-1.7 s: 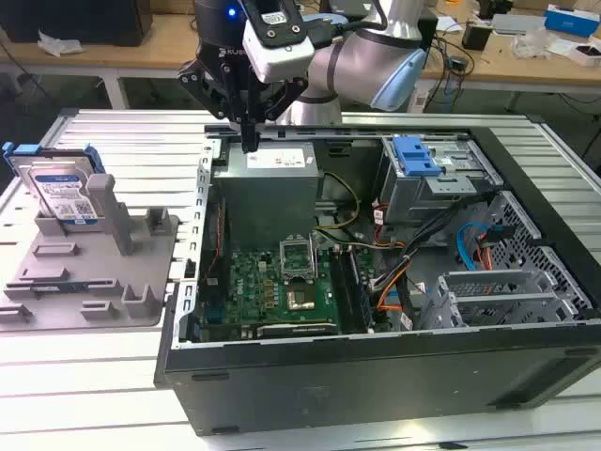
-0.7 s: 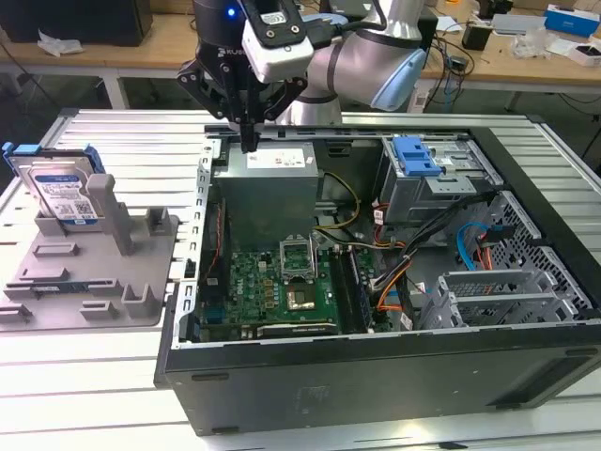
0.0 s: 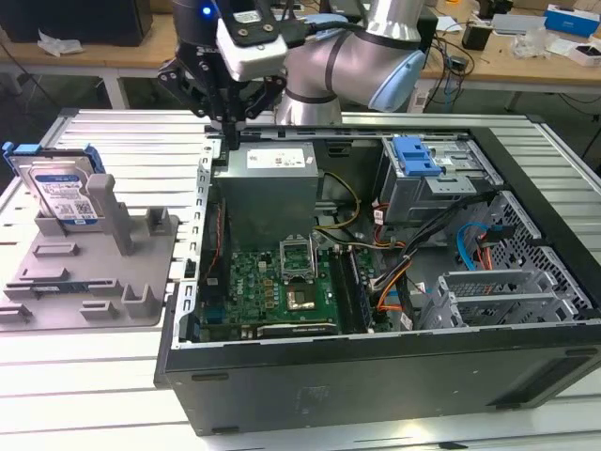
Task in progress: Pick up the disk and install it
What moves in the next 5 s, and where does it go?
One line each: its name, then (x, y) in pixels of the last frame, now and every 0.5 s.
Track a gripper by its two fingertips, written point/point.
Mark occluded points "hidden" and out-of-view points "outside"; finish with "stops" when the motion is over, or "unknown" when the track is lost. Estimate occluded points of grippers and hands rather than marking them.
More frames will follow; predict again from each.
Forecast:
gripper: (223, 146)/(223, 146) (200, 142)/(200, 142) (181, 138)/(181, 138) (163, 136)/(163, 136) (146, 134)/(145, 134) (130, 133)/(130, 133) (112, 130)/(112, 130) (98, 129)/(97, 129) (86, 127)/(85, 127) (74, 126)/(74, 126) (64, 125)/(64, 125)

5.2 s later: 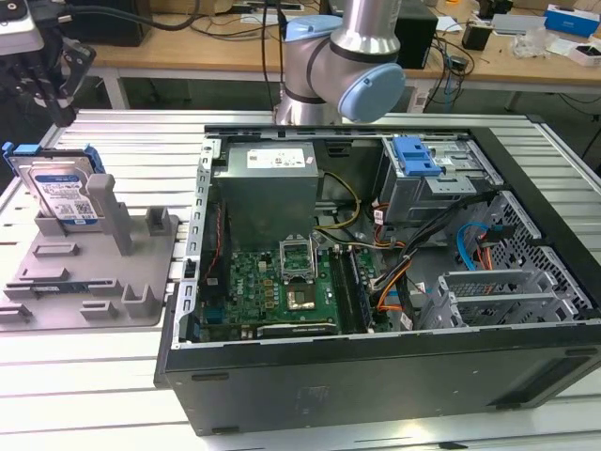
gripper: (61, 124)/(61, 124) (57, 124)/(57, 124) (57, 124)/(57, 124) (57, 124)/(57, 124) (57, 124)/(56, 124) (56, 125)/(56, 125) (55, 126)/(55, 126) (62, 125)/(47, 128) (71, 123)/(37, 130) stops

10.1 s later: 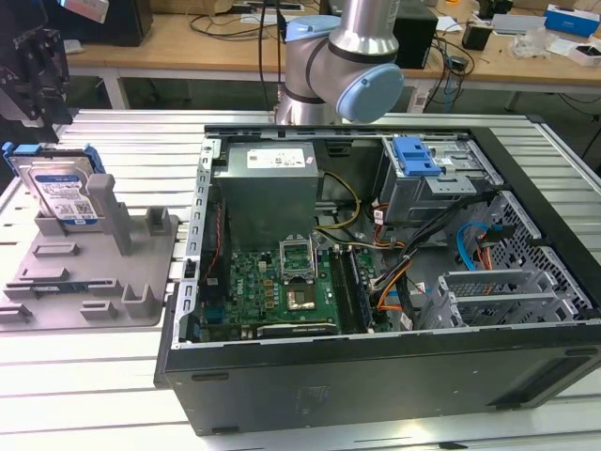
gripper: (59, 125)/(45, 143) (60, 123)/(47, 139) (52, 120)/(39, 136) (44, 122)/(31, 139) (40, 125)/(28, 142) (33, 128)/(21, 145) (30, 133)/(18, 150) (30, 138)/(19, 155) (32, 140)/(21, 157) stops

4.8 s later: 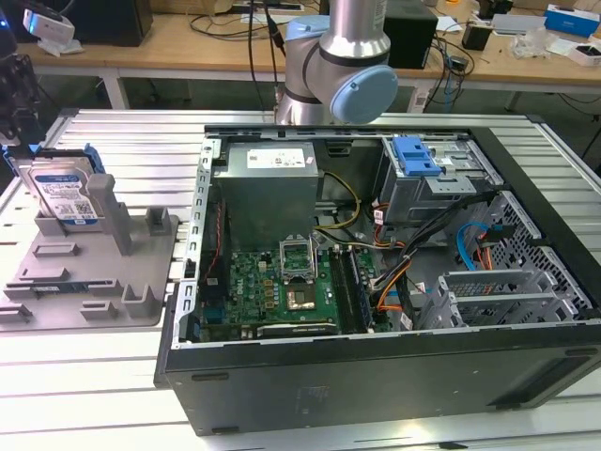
gripper: (34, 143)/(23, 160) (34, 143)/(24, 160) (34, 144)/(23, 161) (35, 146)/(24, 163) (35, 148)/(25, 165) (36, 150)/(26, 167) (37, 153)/(27, 170) stops

